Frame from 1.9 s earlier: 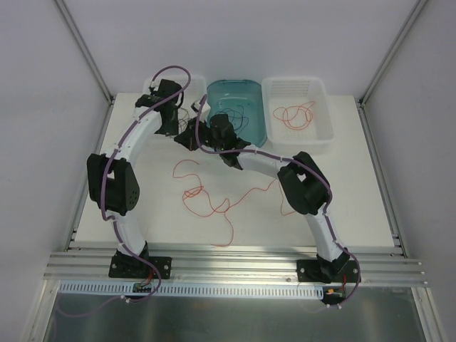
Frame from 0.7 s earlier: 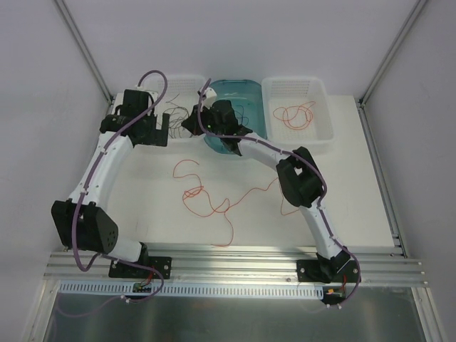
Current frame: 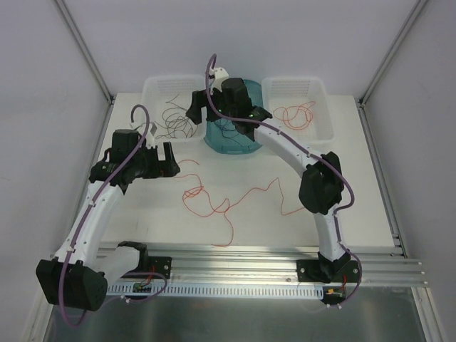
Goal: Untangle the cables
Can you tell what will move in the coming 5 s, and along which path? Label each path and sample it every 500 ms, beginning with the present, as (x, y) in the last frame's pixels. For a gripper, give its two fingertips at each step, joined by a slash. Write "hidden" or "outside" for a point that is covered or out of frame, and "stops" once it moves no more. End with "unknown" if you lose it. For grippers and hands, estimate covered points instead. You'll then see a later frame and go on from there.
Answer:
thin red cable: (254, 206) (254, 206) (254, 206) (254, 206) (256, 207) (256, 208) (255, 209) (300, 197) (311, 150) (312, 111) (296, 104)
robot's left gripper: (156, 170)/(180, 169) (162, 186)/(184, 182) (174, 203)/(196, 199) (188, 204)/(198, 202) (191, 203)/(192, 203) (191, 200)/(192, 200) (191, 199)/(191, 199) (181, 200)/(181, 199) (181, 202)/(181, 202) (184, 204)/(184, 204) (193, 209)/(193, 209)
robot's right gripper: (188, 114)/(207, 108) (218, 178)/(237, 170) (220, 215)/(237, 205) (228, 227)/(238, 221) (242, 206)/(256, 202) (242, 195)/(256, 196) (249, 195)/(249, 195) (314, 167)/(314, 167) (329, 115)/(329, 115) (325, 51)/(325, 51) (299, 85)/(304, 86)

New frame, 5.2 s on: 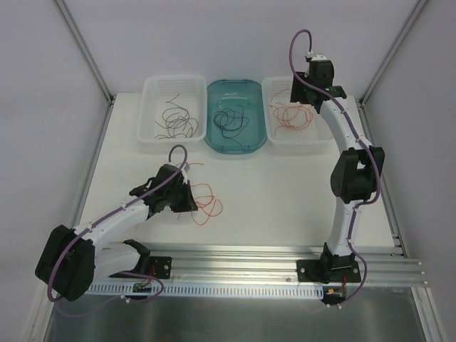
thin red cable: (200, 199) (204, 199) (209, 199) (209, 200) (221, 185) (227, 181) (228, 186) (229, 190) (230, 190) (231, 187) (247, 172)
robot's left gripper: (197, 208)/(197, 208) (202, 205)/(202, 205) (204, 204)/(204, 204) (204, 203)/(205, 203) (181, 188)/(182, 188) (186, 177)/(187, 177) (203, 177)/(204, 177) (220, 175)/(221, 175) (226, 163)/(227, 163) (225, 158)/(226, 158) (211, 169)/(229, 169)
robot's right gripper: (294, 97)/(308, 98) (260, 140)/(274, 139) (215, 182)/(227, 181) (214, 190)/(215, 190) (259, 158)/(259, 158) (300, 146)/(300, 146) (271, 179)/(282, 178) (247, 193)/(262, 178) (226, 201)/(239, 185) (228, 194)/(233, 188) (248, 181)/(248, 181)

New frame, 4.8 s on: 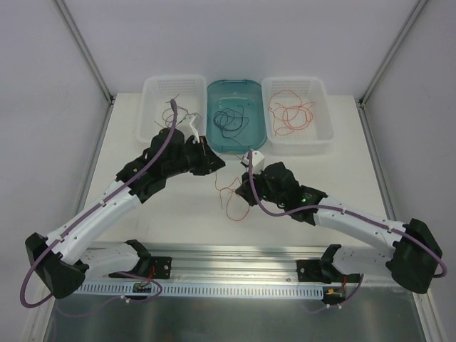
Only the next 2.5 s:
thin red cable: (232, 186) (265, 156) (301, 99) (290, 121) stops
robot's left gripper: (224, 162)/(225, 162) (193, 169)/(216, 170) (179, 180)/(202, 187) (169, 183)/(194, 190) (148, 179)/(175, 180) (109, 183)/(138, 179)
robot's right gripper: (236, 190)/(236, 190) (278, 145)/(278, 145) (314, 78)/(314, 78) (292, 110)/(308, 111) (313, 103)/(340, 105) (358, 174)/(394, 179)

